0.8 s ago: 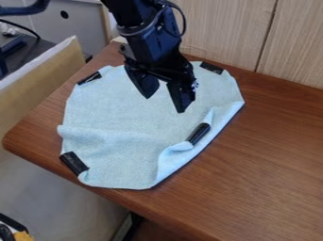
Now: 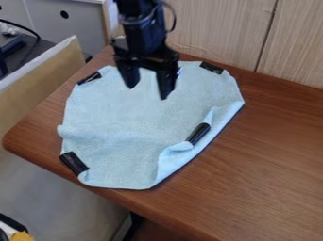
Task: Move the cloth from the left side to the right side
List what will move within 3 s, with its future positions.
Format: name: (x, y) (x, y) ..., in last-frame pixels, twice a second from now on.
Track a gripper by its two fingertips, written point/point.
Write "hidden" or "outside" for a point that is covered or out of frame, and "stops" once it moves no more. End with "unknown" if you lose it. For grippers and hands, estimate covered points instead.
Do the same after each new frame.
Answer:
light blue cloth: (144, 121) (144, 121) (144, 121) (151, 122) (178, 131) (205, 148) (222, 163)
black robot gripper: (131, 89)/(164, 100) (127, 102)/(157, 113) (122, 116)/(151, 126) (128, 121)/(156, 132) (160, 127)/(188, 142) (187, 144)/(216, 164) (200, 156)/(230, 179)

